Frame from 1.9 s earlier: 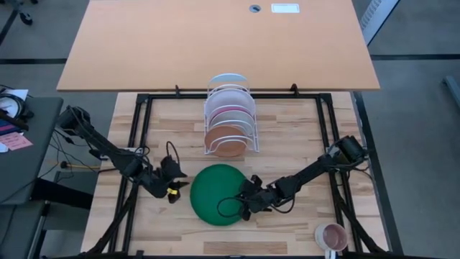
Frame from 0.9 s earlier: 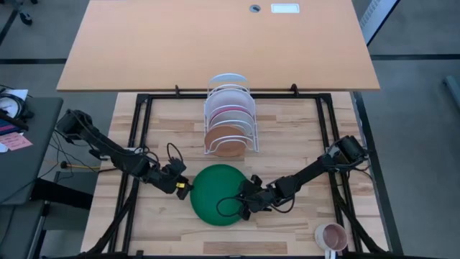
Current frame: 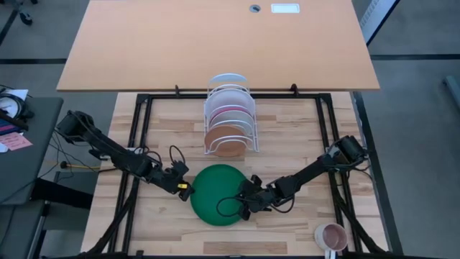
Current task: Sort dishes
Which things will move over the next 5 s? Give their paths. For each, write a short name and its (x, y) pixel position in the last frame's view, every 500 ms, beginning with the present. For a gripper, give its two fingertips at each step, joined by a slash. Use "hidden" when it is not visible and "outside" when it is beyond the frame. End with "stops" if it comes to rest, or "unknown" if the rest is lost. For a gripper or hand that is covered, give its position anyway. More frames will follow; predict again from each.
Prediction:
green plate: (220, 195) (222, 195) (220, 198) (215, 206) (215, 198) (217, 186) (217, 172) (217, 158) (217, 144) (219, 138) (223, 138)
robot's left gripper: (191, 187)/(195, 191) (195, 189)/(199, 194) (194, 188)/(197, 192) (196, 186)/(196, 186) (200, 179)/(200, 179) (198, 162)/(198, 162) (191, 134)/(191, 134) (182, 115)/(182, 115) (187, 120)/(187, 120) (192, 123)/(192, 123) (186, 125)/(190, 131)
robot's right gripper: (235, 198)/(235, 198) (236, 198)/(236, 198) (235, 198)/(235, 198) (235, 197)/(235, 197) (242, 186)/(243, 184) (251, 169)/(253, 166) (242, 139)/(253, 126) (238, 137)/(251, 124) (238, 128)/(248, 119) (244, 124)/(245, 124) (248, 127)/(249, 126)

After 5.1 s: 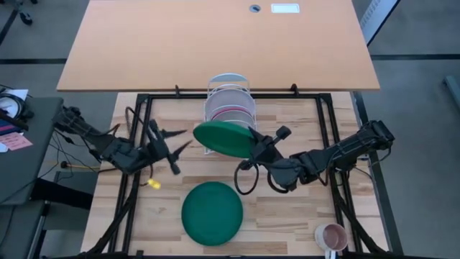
green plate: (224, 139) (223, 140) (221, 143) (221, 145) (219, 142) (189, 155) (159, 167) (144, 204) (170, 180) (189, 152) (190, 154)
robot's left gripper: (187, 130)/(192, 139) (190, 136)/(195, 150) (196, 123)/(205, 136) (199, 126)/(203, 132) (199, 126)/(199, 127) (179, 121)/(179, 121) (146, 130)/(146, 130) (139, 164)/(139, 164) (159, 154)/(159, 154) (183, 128)/(183, 128) (184, 130)/(184, 130)
robot's right gripper: (248, 128)/(249, 127) (247, 129)/(248, 128) (246, 130)/(246, 130) (244, 132)/(244, 131) (243, 134)/(246, 131) (266, 147)/(271, 142) (269, 152)/(274, 147) (269, 152)/(274, 147) stops

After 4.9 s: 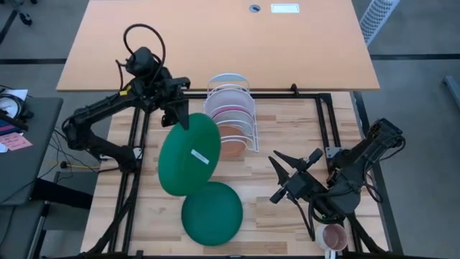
green plate: (190, 154) (190, 156) (211, 92) (211, 70) (216, 71) (219, 71) (211, 73) (204, 83) (204, 92) (207, 102) (211, 115)
robot's left gripper: (185, 130)/(185, 130) (188, 124)/(188, 124) (189, 56)/(189, 56) (186, 55)/(186, 55) (180, 44)/(180, 44) (206, 51)/(206, 51) (209, 57)/(209, 57) (205, 68)/(205, 68) (209, 77)/(209, 77) (195, 58)/(195, 58) (185, 75)/(185, 75)
robot's right gripper: (270, 156)/(275, 151) (270, 156)/(275, 151) (269, 152)/(274, 147) (267, 147)/(272, 142) (267, 148)/(273, 143) stops

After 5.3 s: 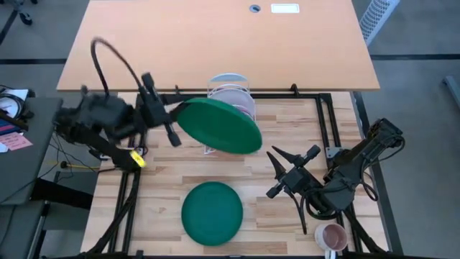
green plate: (218, 125) (203, 110) (193, 110) (188, 102) (211, 119) (227, 52) (227, 30) (223, 55) (220, 63) (223, 64) (227, 69)
robot's left gripper: (194, 95)/(194, 95) (177, 96)/(177, 96) (164, 96)/(164, 96) (160, 89)/(160, 89) (186, 94)/(186, 94) (204, 47)/(204, 47) (188, 12)/(188, 12) (190, 46)/(190, 46) (188, 54)/(188, 54) (191, 53)/(191, 53) (201, 60)/(201, 60)
robot's right gripper: (268, 151)/(273, 146) (269, 153)/(273, 148) (269, 153)/(273, 148) (268, 152)/(273, 147) (268, 150)/(273, 145) (270, 156)/(274, 151) (274, 165)/(278, 160) (274, 165)/(278, 159) stops

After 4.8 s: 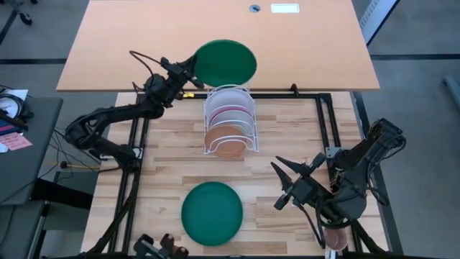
green plate: (225, 64) (229, 76) (230, 80) (226, 83) (223, 88) (223, 91) (223, 93) (224, 94) (227, 94) stops
robot's left gripper: (197, 57)/(197, 57) (204, 65)/(204, 65) (207, 70)/(207, 70) (205, 76)/(205, 76) (200, 80)/(200, 80) (201, 82)/(201, 82) (202, 84)/(203, 85) (204, 86)/(205, 87) (203, 85)/(206, 89) (200, 83)/(204, 87) (188, 93)/(191, 97)

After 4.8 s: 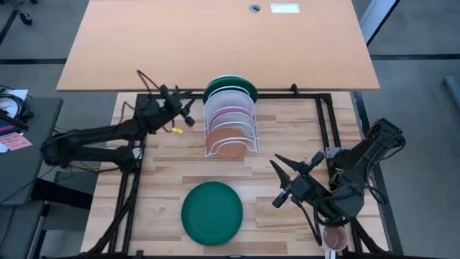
dark teal-green plate: (212, 214) (212, 214) (212, 214) (212, 214) (212, 214) (212, 214) (212, 214) (211, 214) (207, 216) (209, 204) (213, 171)
robot's left gripper: (194, 91)/(197, 95) (194, 123)/(195, 128) (191, 147)/(191, 151) (188, 159)/(188, 167) (188, 173)/(189, 183) (189, 181)/(191, 190) (192, 183)/(195, 191) (195, 185)/(197, 193) (198, 188)/(199, 190) (204, 180)/(204, 180) (197, 141)/(197, 141)

